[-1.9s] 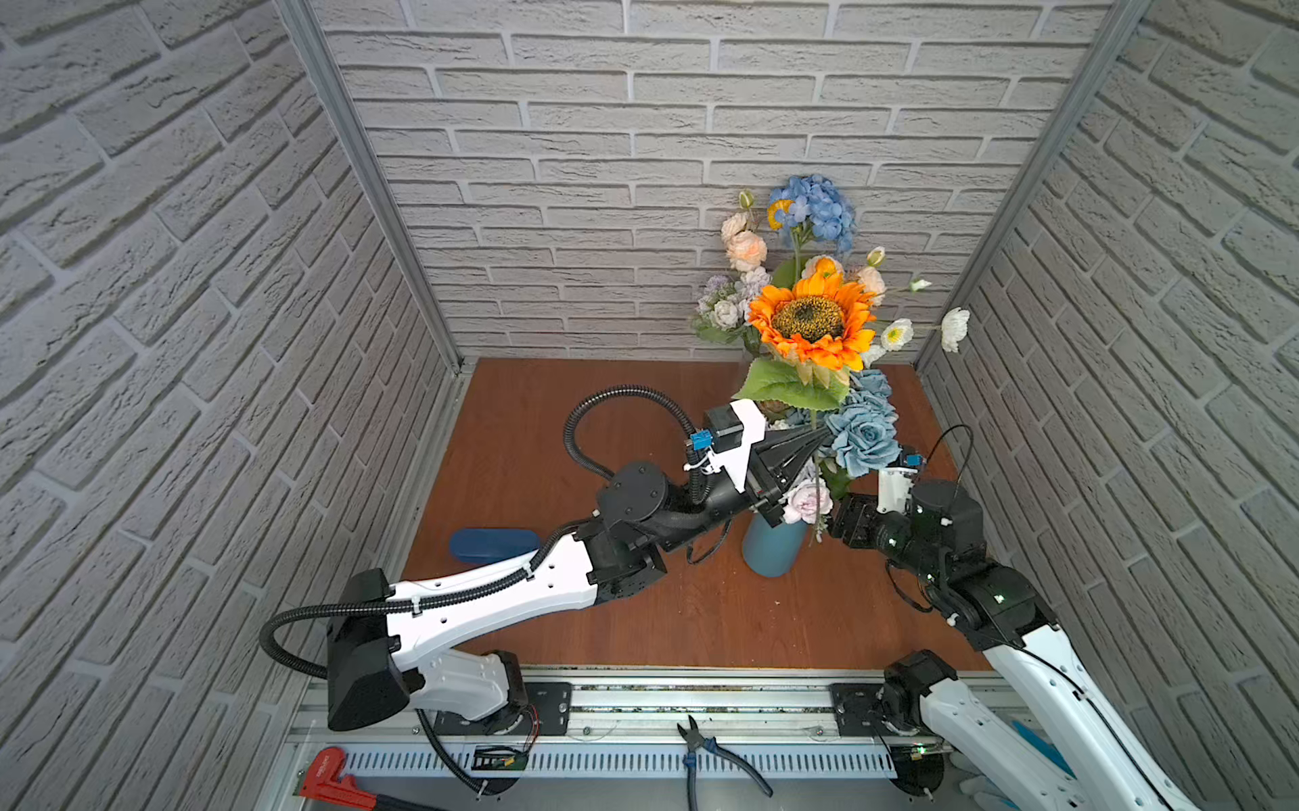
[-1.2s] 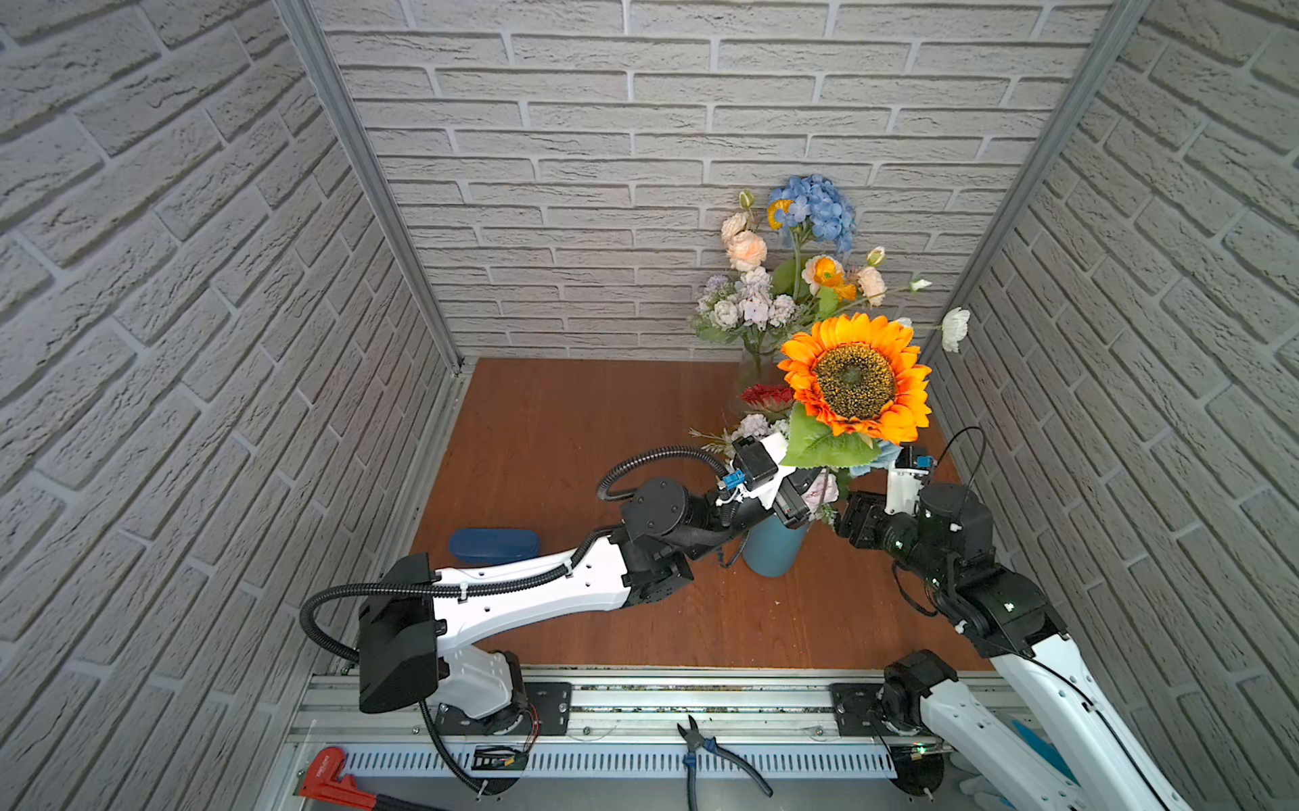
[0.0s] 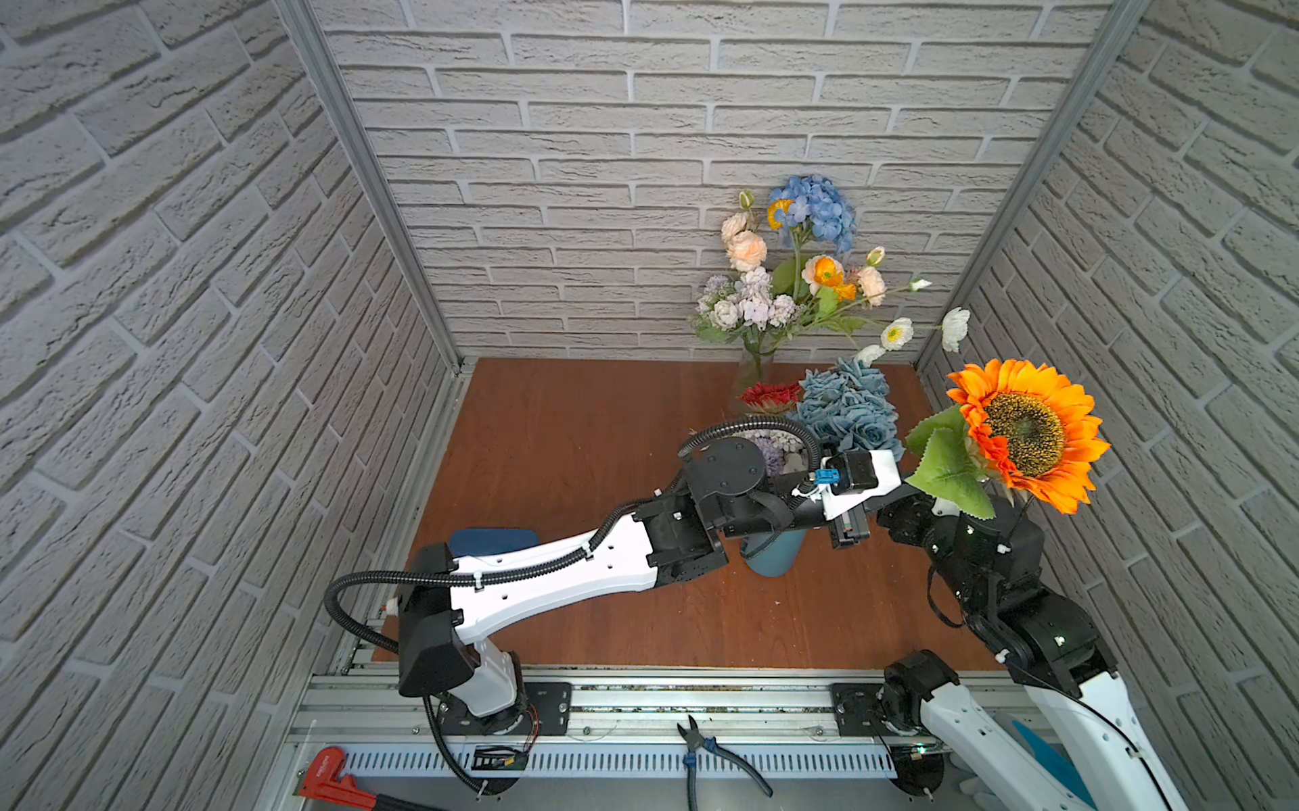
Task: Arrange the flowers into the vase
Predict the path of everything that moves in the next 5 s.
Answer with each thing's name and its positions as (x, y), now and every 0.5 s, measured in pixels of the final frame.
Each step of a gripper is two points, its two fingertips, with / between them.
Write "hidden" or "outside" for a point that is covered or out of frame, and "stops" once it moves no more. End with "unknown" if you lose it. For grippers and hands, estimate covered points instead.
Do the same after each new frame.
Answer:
orange sunflower with stem: (999, 444) (966, 408) (929, 388) (909, 375) (958, 375) (1036, 389) (1111, 393) (1089, 383) (1003, 370) (969, 392) (1040, 466)
robot's left gripper: (933, 485)/(934, 487) (904, 464)/(904, 465) (880, 452)/(881, 454) (874, 454)/(875, 455) (851, 426)/(885, 488) (744, 392)/(790, 428) (723, 390)/(768, 414) (723, 401)/(766, 423) stops
robot's right gripper: (880, 474)/(923, 484) (891, 476)/(920, 474) (845, 498)/(862, 485) (831, 480)/(840, 471) (851, 481)/(852, 480) (924, 488)/(926, 488) (947, 453)/(949, 453) (909, 435)/(911, 435) (874, 447)/(876, 447) (849, 468)/(851, 468) (875, 478)/(898, 476)

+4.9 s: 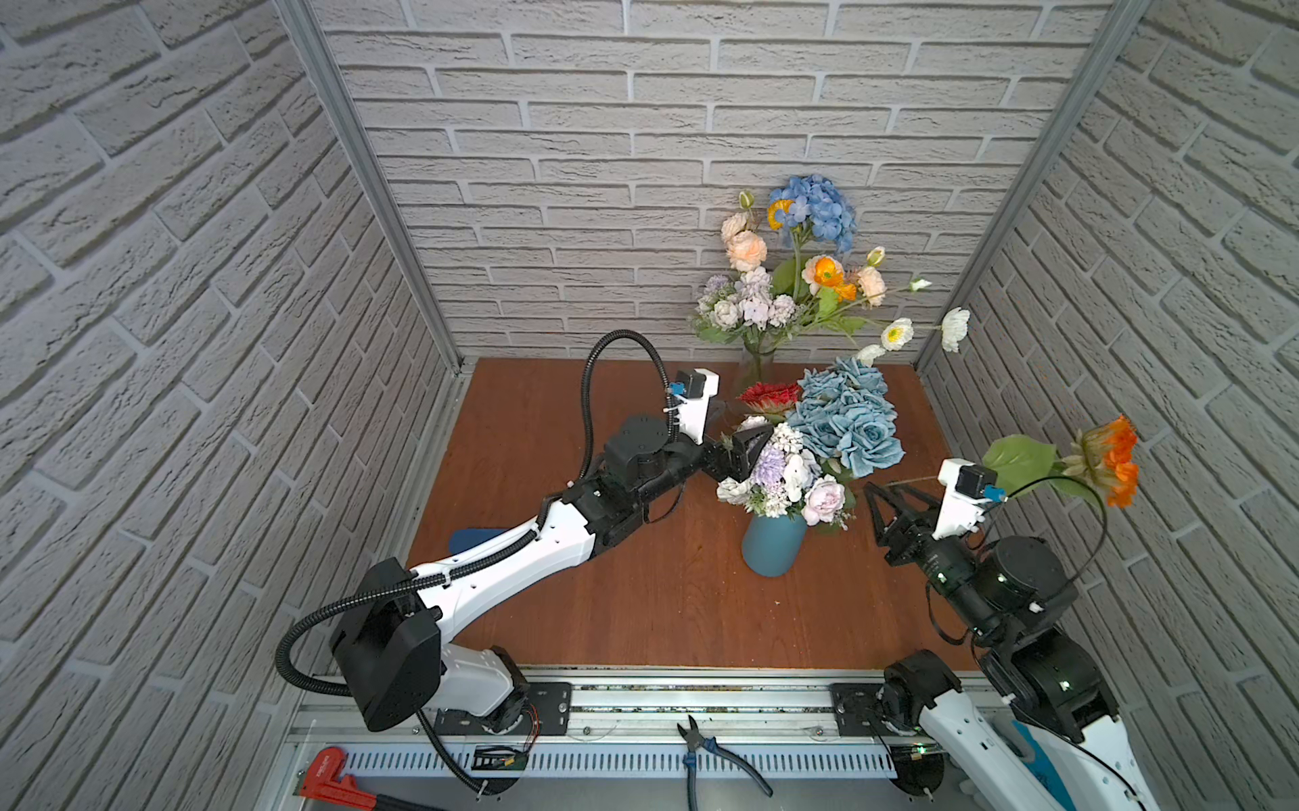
orange sunflower with stem: (1045, 468) (1018, 456) (964, 444) (937, 442) (939, 445) (936, 433) (914, 430) (905, 435) (905, 439) (912, 452) (915, 458)
robot's left gripper: (729, 407)/(771, 427) (725, 405)/(767, 425) (719, 407)/(761, 426) (717, 406)/(759, 425) (713, 407)/(755, 426) (712, 407)/(754, 426) (709, 405)/(751, 423) (711, 407)/(752, 425) (713, 411)/(754, 427) (695, 401)/(737, 413) (638, 396)/(682, 400)
robot's right gripper: (865, 482)/(886, 480) (875, 469)/(879, 468) (833, 473)/(834, 473) (838, 486)/(861, 484) (867, 482)/(890, 480) (872, 455)/(887, 455) (858, 458)/(860, 458) (839, 469)/(840, 469) (829, 476)/(833, 476) (832, 501)/(849, 499) (859, 512)/(886, 514)

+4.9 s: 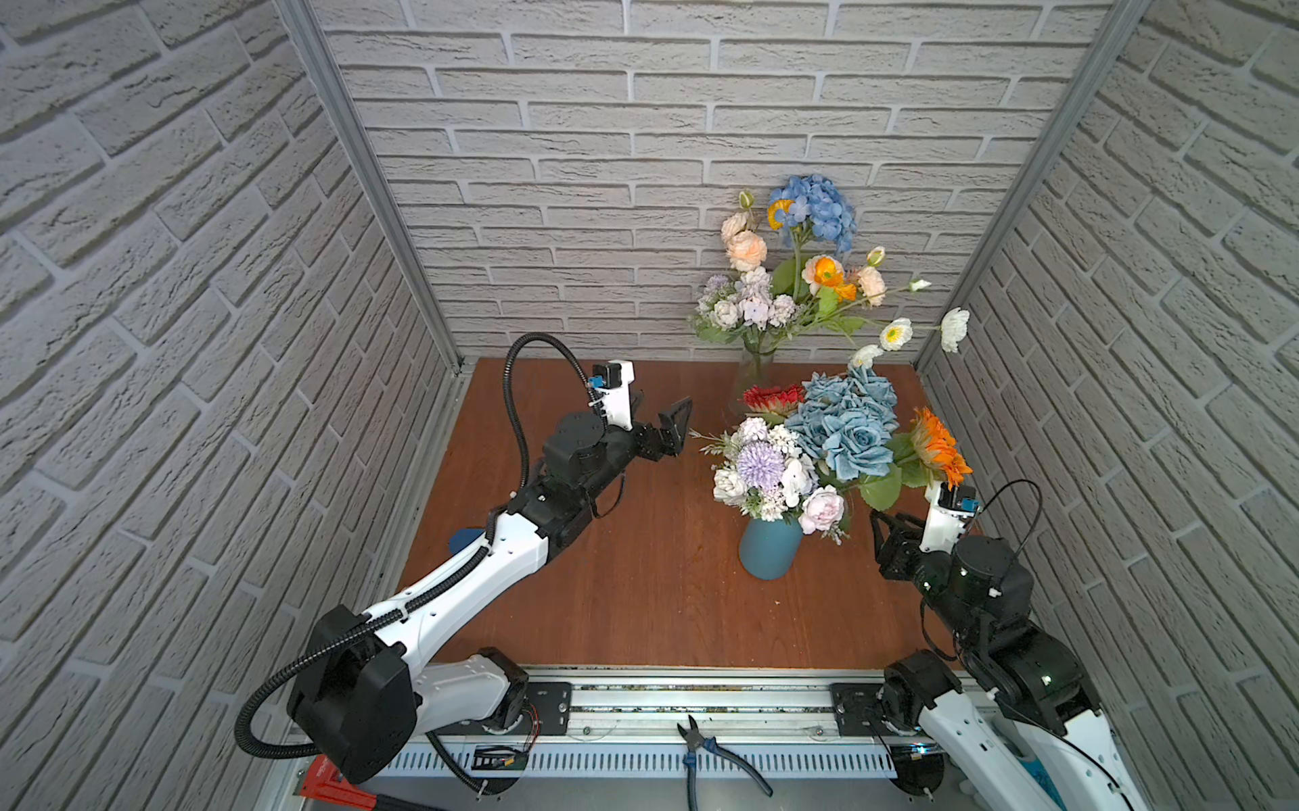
orange sunflower with stem: (915, 458) (915, 458) (915, 458) (913, 460) (873, 438) (833, 416) (794, 393) (763, 367) (735, 345) (724, 343) (740, 360)
teal vase: (769, 541) (769, 541) (769, 541) (769, 541) (765, 536) (761, 531) (757, 525) (714, 486) (677, 454) stops
robot's left gripper: (646, 395)/(690, 400) (626, 426)/(666, 419) (675, 460)/(709, 452) (715, 479)/(745, 469) (737, 482)/(766, 472) (739, 482)/(768, 473) (634, 442)/(666, 430) (597, 455)/(633, 442) (594, 459)/(630, 445) (578, 461)/(615, 446) (575, 462)/(613, 447)
robot's right gripper: (871, 510)/(893, 513) (810, 543)/(852, 540) (776, 548)/(809, 527) (759, 527)/(794, 500) (753, 515)/(790, 487) (750, 507)/(784, 483) (720, 492)/(752, 464) (695, 464)/(725, 435) (643, 427)/(671, 398) (638, 430)/(665, 402) (648, 429)/(682, 399)

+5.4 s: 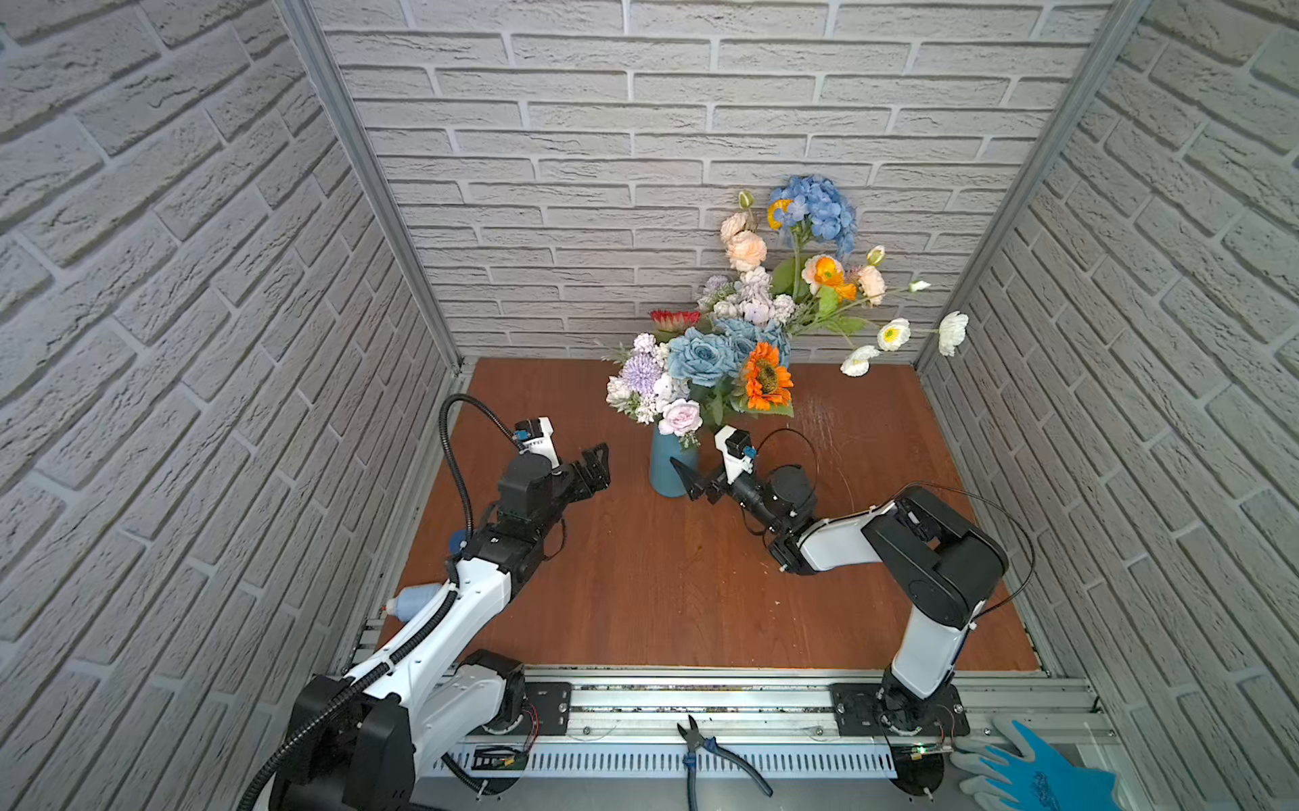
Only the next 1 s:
robot's left gripper: (565, 461)/(605, 446) (528, 460)/(573, 442) (490, 468)/(540, 457)
robot's right gripper: (670, 458)/(704, 426) (733, 459)/(773, 442) (820, 452)/(871, 454)

